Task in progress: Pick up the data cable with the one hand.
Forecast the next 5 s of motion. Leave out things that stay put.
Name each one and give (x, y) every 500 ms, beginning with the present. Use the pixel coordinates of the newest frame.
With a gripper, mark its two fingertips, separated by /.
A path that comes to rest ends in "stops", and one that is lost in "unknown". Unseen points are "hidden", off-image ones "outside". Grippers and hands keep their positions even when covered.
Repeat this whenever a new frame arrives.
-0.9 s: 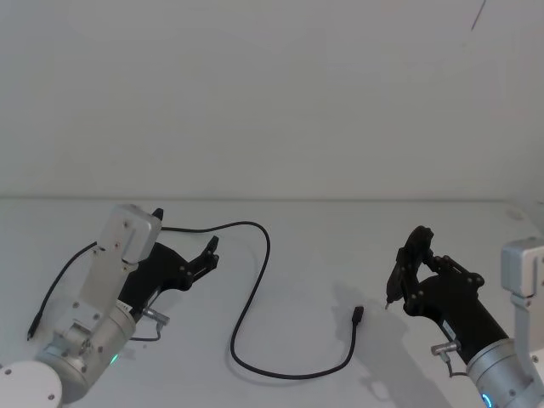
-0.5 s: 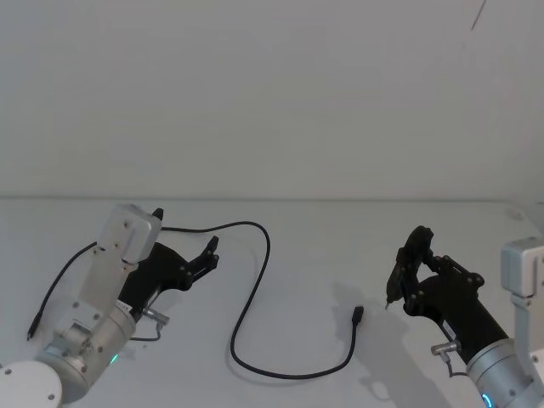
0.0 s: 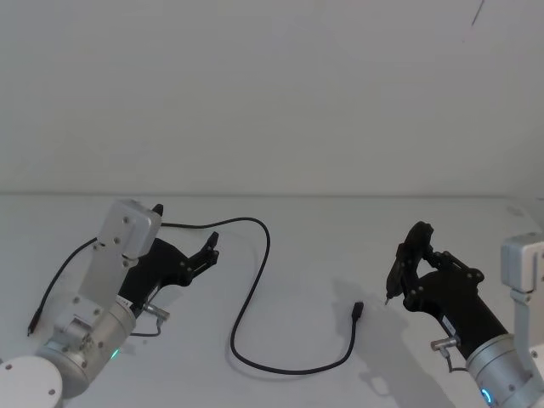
black electric screwdriver: (408, 263) (408, 263) (408, 263) (408, 263) (408, 263) (408, 263) (408, 263) (408, 263) (408, 263) (411, 257) (418, 244)
robot's left gripper: (162, 208)/(215, 237) (162, 208)/(215, 237) (175, 217)/(226, 252) (200, 249)/(243, 296) (240, 297)/(275, 357) (282, 339)/(312, 405) (291, 339)/(324, 398) (304, 338)/(338, 393) (308, 343)/(338, 390) (316, 355)/(331, 378) (320, 365)/(322, 369)

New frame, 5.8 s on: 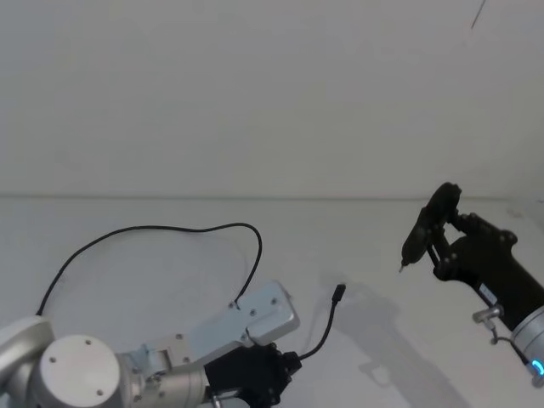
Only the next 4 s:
black electric screwdriver: (430, 224) (413, 205) (385, 208) (364, 218) (354, 229) (349, 236) (347, 239) stops
robot's left gripper: (298, 359)/(300, 364) (290, 357)/(292, 362) stops
robot's right gripper: (425, 213)/(441, 207) (412, 196)/(427, 189) (376, 200)/(391, 192) (355, 213)/(370, 204) (346, 222)/(361, 212) (338, 233)/(353, 222) stops

